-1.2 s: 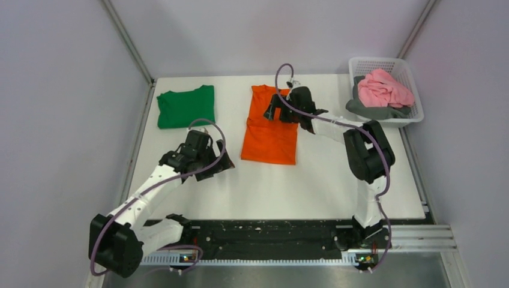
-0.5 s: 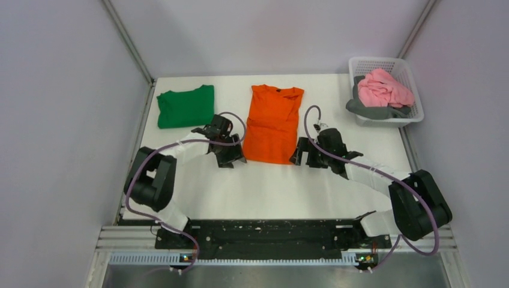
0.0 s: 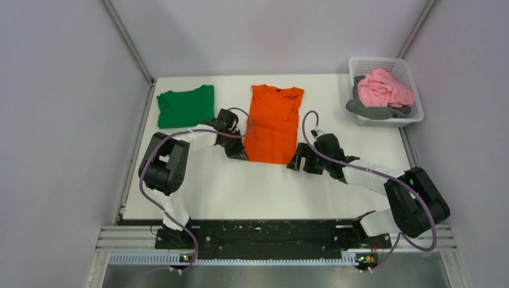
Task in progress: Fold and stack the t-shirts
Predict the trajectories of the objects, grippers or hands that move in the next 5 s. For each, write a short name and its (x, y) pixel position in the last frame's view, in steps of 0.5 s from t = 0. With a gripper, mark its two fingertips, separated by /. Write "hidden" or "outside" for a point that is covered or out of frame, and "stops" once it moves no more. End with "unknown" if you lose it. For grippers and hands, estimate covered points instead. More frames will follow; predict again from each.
orange t-shirt: (272, 126) (271, 127) (268, 144) (267, 151) (265, 151) (265, 146) (265, 143) (265, 143) (254, 132) (242, 120) (227, 109)
robot's left gripper: (248, 159)/(248, 159) (247, 161)/(247, 161) (242, 182)/(242, 182) (239, 181)/(239, 181) (240, 143)/(240, 143) (246, 125)/(246, 125) (237, 127)/(254, 119) (234, 144)/(252, 137) (249, 142)/(249, 142) (224, 113)/(224, 113) (200, 94)/(200, 94)
robot's right gripper: (288, 166)/(302, 168) (291, 167)/(291, 167) (294, 186)/(294, 186) (297, 186)/(297, 186) (296, 152)/(296, 152) (298, 133)/(298, 133) (283, 124)/(298, 127) (288, 141)/(305, 145) (304, 158)/(323, 162) (312, 163)/(333, 165) (314, 163)/(335, 165)

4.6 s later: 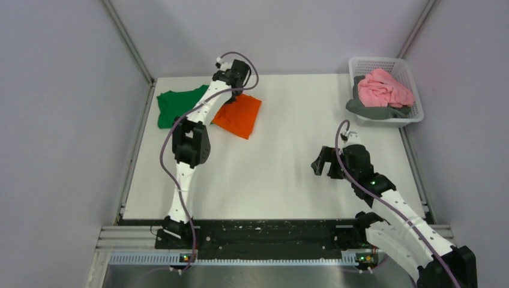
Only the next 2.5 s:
orange t-shirt: (237, 115) (224, 107) (211, 100) (202, 99) (195, 100) (191, 102)
robot's left gripper: (218, 104)/(218, 104) (197, 91)/(197, 91) (194, 79)/(194, 79) (182, 83)/(182, 83) (163, 91)/(183, 87) (174, 108)/(194, 100)

